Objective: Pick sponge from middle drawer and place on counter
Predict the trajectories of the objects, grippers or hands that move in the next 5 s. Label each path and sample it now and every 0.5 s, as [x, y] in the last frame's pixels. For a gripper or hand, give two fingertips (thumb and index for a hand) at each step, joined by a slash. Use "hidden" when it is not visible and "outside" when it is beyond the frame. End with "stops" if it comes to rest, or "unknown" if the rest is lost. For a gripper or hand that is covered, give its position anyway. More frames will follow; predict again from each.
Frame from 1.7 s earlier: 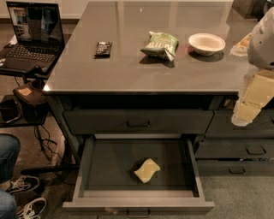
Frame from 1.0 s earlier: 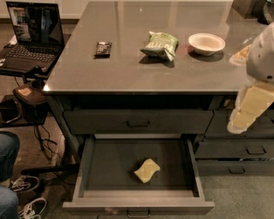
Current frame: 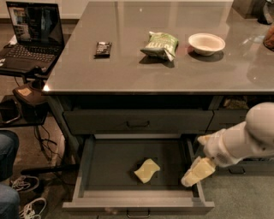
robot gripper: [185, 183]/[199, 139] [176, 185]/[194, 145] [167, 184]/[189, 149] [159, 178]/[187, 151] [158, 169]/[189, 145] [145, 174]/[176, 153] [140, 175]/[170, 155] [134, 177]/[166, 158] [128, 180]/[160, 163] [126, 179]/[158, 163] [127, 177]/[156, 162]

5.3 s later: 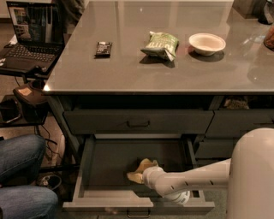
yellow sponge: [145, 170] [141, 172] [138, 173] [140, 169] [142, 166] [158, 161] [180, 148] [191, 143] [193, 136] [195, 133] [198, 130]
robot gripper: [129, 175]/[155, 162] [135, 175]/[150, 164] [141, 174]/[145, 166] [145, 168]/[148, 162] [150, 163]/[151, 159] [167, 158]/[168, 153] [191, 145]/[191, 141] [202, 139]/[203, 135] [203, 130]/[205, 126] [207, 127]/[209, 122] [211, 123]/[213, 118]

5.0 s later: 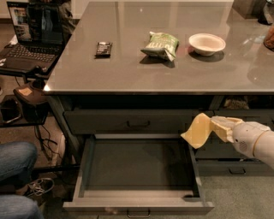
yellow sponge: [198, 130] [182, 122] [166, 113] [155, 105] [155, 100] [184, 70] [195, 60] [185, 39] [184, 12] [168, 8] [152, 3]
black handheld controller: hidden hidden hidden hidden [30, 104] hidden [0, 118] [7, 101] hidden hidden hidden
robot gripper: [211, 123]/[213, 118] [197, 109]/[199, 103] [183, 95]/[185, 88] [174, 84]/[175, 76] [173, 78]/[175, 71] [203, 51]/[204, 43] [214, 42]/[215, 34] [202, 23]/[204, 18] [201, 0]/[203, 0] [185, 0]/[187, 0] [169, 0]/[170, 0]
human hand: outside outside outside outside [27, 107]/[44, 108] outside [0, 121]/[7, 124] [5, 103]/[22, 104] outside outside outside

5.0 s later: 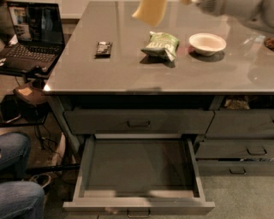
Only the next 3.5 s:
yellow sponge: [152, 3] [140, 20] [128, 36] [120, 47] [120, 47] [118, 51] [114, 60] [114, 62]
robot gripper: [169, 0]/[170, 0] [154, 13]/[155, 11] [138, 26]/[140, 22] [128, 34]/[130, 29] [128, 34]/[129, 29] [126, 37]/[130, 28] [122, 43]/[134, 24] [122, 54]/[148, 14]

